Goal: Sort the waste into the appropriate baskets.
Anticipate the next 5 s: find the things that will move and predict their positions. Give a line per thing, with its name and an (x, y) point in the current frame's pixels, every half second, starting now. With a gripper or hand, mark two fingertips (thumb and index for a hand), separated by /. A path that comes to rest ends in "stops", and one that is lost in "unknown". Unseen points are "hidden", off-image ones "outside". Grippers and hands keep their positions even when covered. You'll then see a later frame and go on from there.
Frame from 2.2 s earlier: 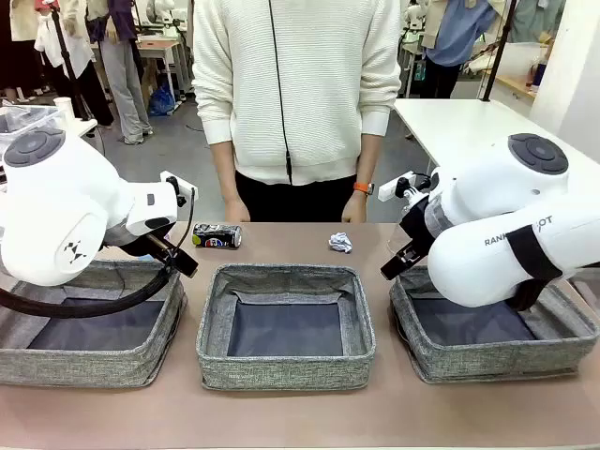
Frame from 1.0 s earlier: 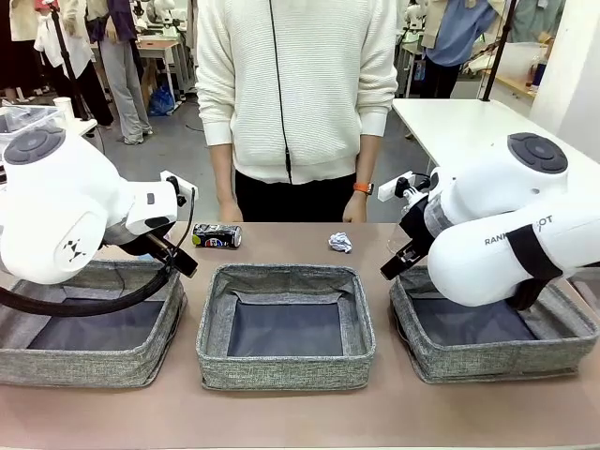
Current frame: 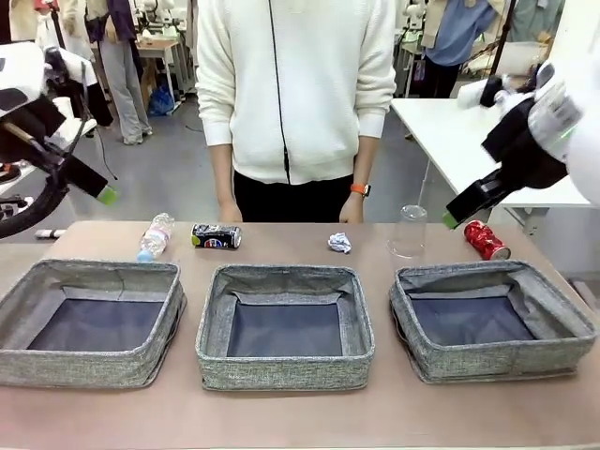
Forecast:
hand on the right: (341, 222)/(349, 233) (341, 221)/(348, 233) (340, 220)/(348, 232) (346, 210)/(363, 222) (352, 200)/(379, 212) (356, 194)/(390, 205) stops
robot's left gripper: (106, 202)/(72, 184) outside outside outside outside stops
robot's right gripper: (485, 205)/(446, 220) (581, 212)/(577, 182) outside outside outside outside outside (521, 182)/(521, 177) (504, 131)/(509, 142) (482, 162)/(489, 185) (453, 199)/(455, 222)

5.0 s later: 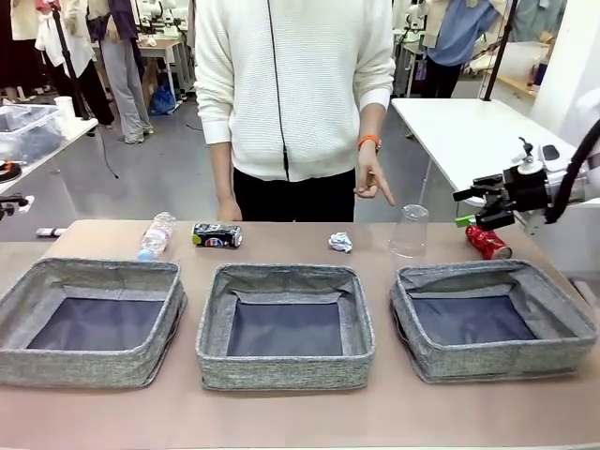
clear plastic cup: (409, 232) (409, 232) (409, 232) (409, 232) (409, 231) (408, 231) (409, 229) (417, 217) (451, 193) (472, 186) (476, 191)
hand on the left: (240, 224)/(232, 234) (239, 224)/(232, 234) (239, 224)/(232, 234) (239, 224)/(232, 234) (239, 224)/(232, 234) (240, 224)/(232, 234) (239, 224)/(232, 234) (238, 224)/(230, 234) (228, 225)/(221, 235) (221, 225)/(213, 235) (217, 224)/(211, 234)
hand on the right: (357, 191)/(394, 204) (356, 192)/(392, 205) (355, 192)/(391, 205) (356, 192)/(390, 206) (356, 192)/(390, 206) (357, 191)/(391, 205) (357, 191)/(391, 205) (356, 193)/(377, 201) (346, 210)/(356, 216) (334, 221)/(342, 228) (329, 221)/(337, 229)
robot's right gripper: (453, 199)/(455, 222) (444, 206)/(447, 228) (422, 220)/(423, 237) (405, 229)/(406, 246) (401, 231)/(401, 242) (400, 233)/(400, 239) (402, 234)/(402, 234) (406, 233)/(406, 233) (455, 179)/(455, 180) (457, 219)/(457, 219) (469, 199)/(469, 200)

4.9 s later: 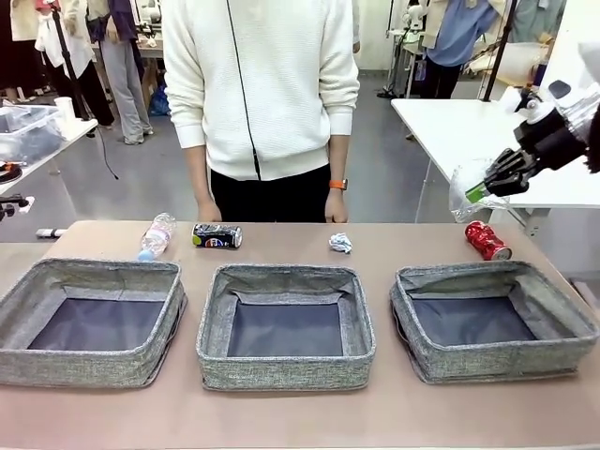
clear plastic cup: (476, 190) (458, 178) (410, 154) (351, 130) (320, 108) (327, 97) (312, 95) (294, 90) stops
hand on the left: (218, 224)/(212, 234) (231, 225)/(223, 235) (239, 226)/(231, 236) (237, 226)/(229, 237) (233, 228)/(226, 238) (230, 228)/(223, 239) (230, 228)/(223, 238) (232, 228)/(224, 238) (232, 228)/(224, 238) (232, 228)/(224, 238) (229, 212)/(220, 223)
hand on the right: (328, 221)/(337, 229) (337, 224)/(346, 232) (340, 226)/(349, 234) (336, 226)/(344, 235) stops
robot's right gripper: (469, 197)/(469, 198) (454, 180)/(454, 181) (380, 156)/(379, 156) (296, 148)/(295, 148) (319, 115)/(318, 115) (322, 108)/(321, 108) (307, 100)/(306, 100) (291, 102)/(291, 102) stops

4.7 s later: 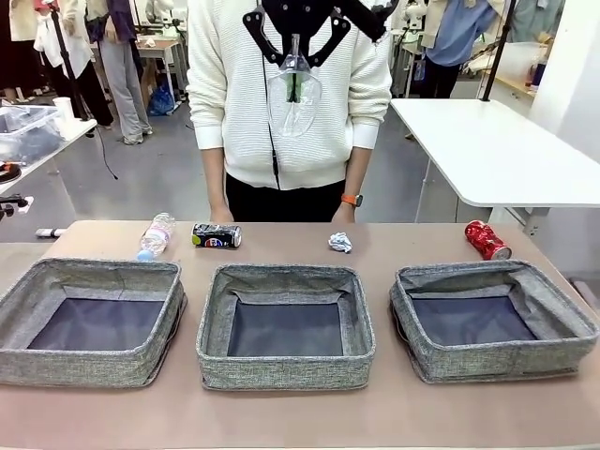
clear plastic cup: (294, 93) (294, 93) (294, 93) (281, 100) (212, 139) (144, 177) (105, 214) (96, 237) (84, 262) (91, 304) (93, 317)
hand on the left: (232, 228)/(224, 238) (227, 202)/(217, 214) (206, 192)/(181, 204) (169, 203)/(117, 215) (169, 203)/(118, 215) (169, 203)/(118, 215) (168, 201)/(118, 214) (167, 200)/(118, 213) (168, 200)/(120, 214) (172, 199)/(126, 213) (194, 205)/(161, 215)
robot's right gripper: (295, 99)/(294, 99) (295, 99)/(294, 99) (295, 99)/(294, 99) (295, 99)/(294, 99) (289, 106)/(288, 106) (151, 165)/(150, 166) (108, 228)/(107, 228) (82, 248)/(81, 249) (88, 234)/(72, 256) (84, 235)/(65, 255) (162, 228)/(120, 237)

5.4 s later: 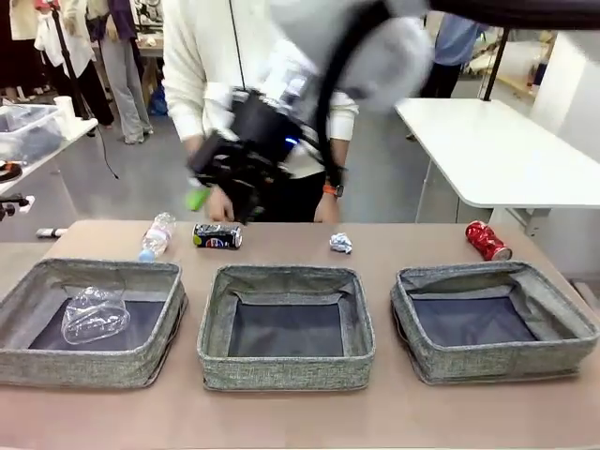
hand on the left: (231, 218)/(218, 226) (231, 220)/(220, 229) (231, 222)/(222, 232) (234, 224)/(227, 234) (238, 226)/(231, 236) (239, 225)/(231, 235) (240, 223)/(232, 233) (241, 215)/(231, 227) (243, 190)/(226, 207) (244, 175)/(223, 196) (244, 175)/(223, 195)
hand on the right: (316, 222)/(324, 232) (321, 222)/(329, 231) (325, 221)/(334, 230) (331, 221)/(340, 231) stops
robot's right gripper: (251, 223)/(205, 205) (299, 250)/(263, 226) (342, 216)/(328, 169) (508, 213)/(528, 153) (582, 252)/outside (570, 253)/(594, 198) stops

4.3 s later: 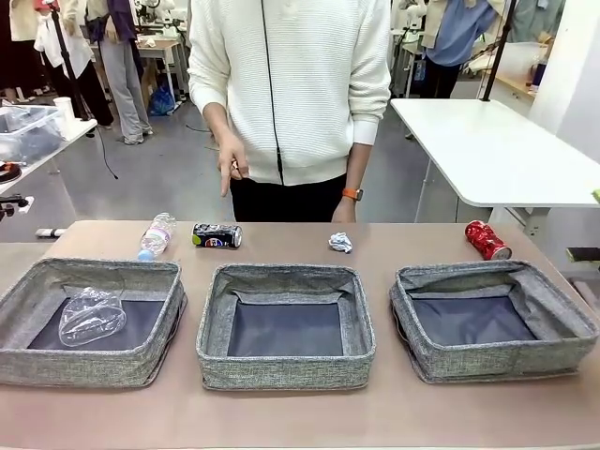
robot's left gripper: outside outside (35, 173)/(30, 185) (177, 233)/(169, 200) (190, 249)/(190, 207) (182, 252)/(182, 212) (187, 223)/(193, 194) (213, 242)/(219, 218) (211, 245)/(214, 220) (213, 249)/(216, 225) (213, 248)/(215, 237)

